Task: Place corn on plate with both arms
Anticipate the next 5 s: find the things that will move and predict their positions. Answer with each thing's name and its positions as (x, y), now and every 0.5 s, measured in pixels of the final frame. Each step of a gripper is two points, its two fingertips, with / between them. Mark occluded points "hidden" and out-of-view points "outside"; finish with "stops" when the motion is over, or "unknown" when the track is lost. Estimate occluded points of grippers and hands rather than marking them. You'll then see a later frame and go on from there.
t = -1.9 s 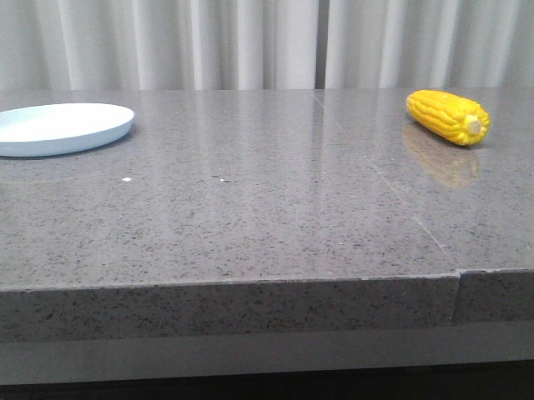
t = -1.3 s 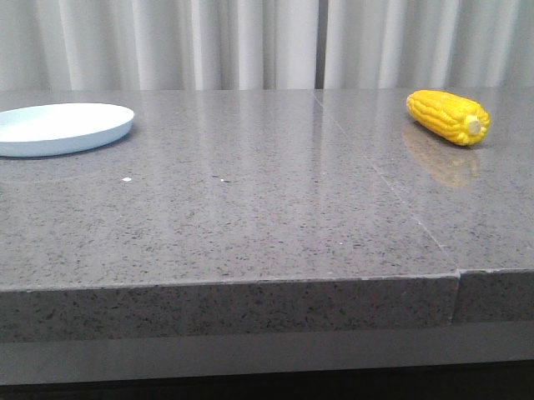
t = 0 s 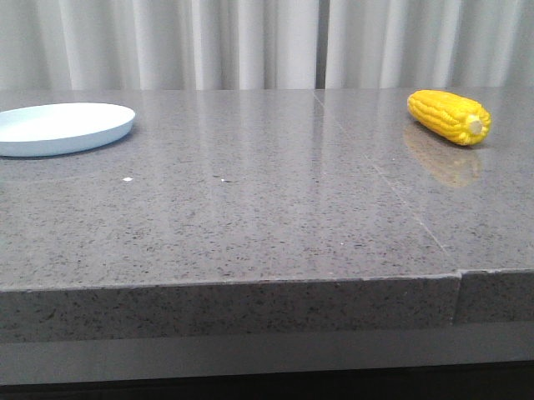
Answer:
light blue plate: (57, 129) (57, 129) (57, 129) (57, 129) (57, 129) (57, 129) (58, 129) (72, 105) (150, 85) (240, 110) (267, 142)
robot's left gripper: outside outside outside outside outside outside outside/(9, 113) outside (75, 40)/(76, 40) (181, 79)/(182, 78) (190, 115)/(200, 111)

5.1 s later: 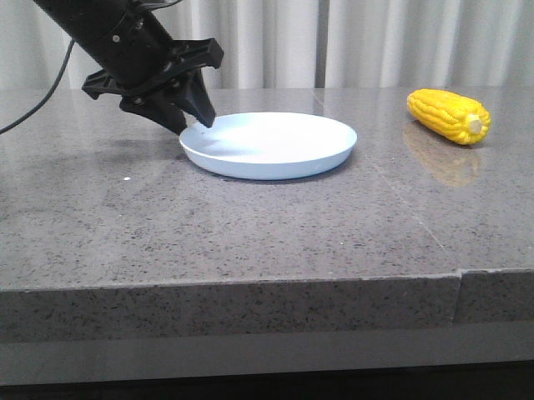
yellow corn cob: (449, 117) (449, 117) (449, 117) (449, 117) (449, 117) (449, 117) (449, 117) (449, 117) (436, 64) (328, 45) (277, 114)
robot's left gripper: (185, 117)/(205, 110) (168, 53)/(205, 47) outside/(133, 1) outside outside outside outside outside outside stops
robot's right gripper: outside outside outside outside outside outside (471, 51)/(530, 50) (427, 120)/(475, 119) (428, 85)/(463, 85) (304, 40)/(342, 46) (252, 116)/(293, 122)

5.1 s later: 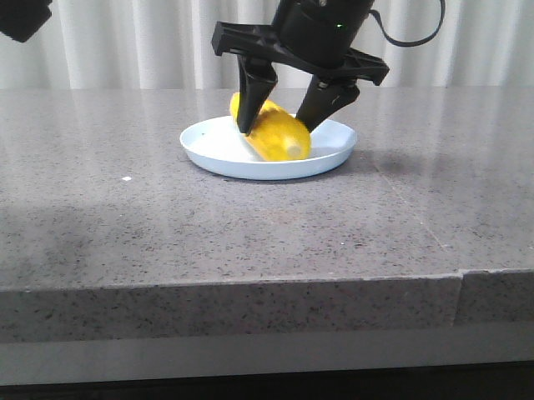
robot's right gripper: (248, 117)/(295, 125) outside/(334, 9) outside outside outside outside outside stops

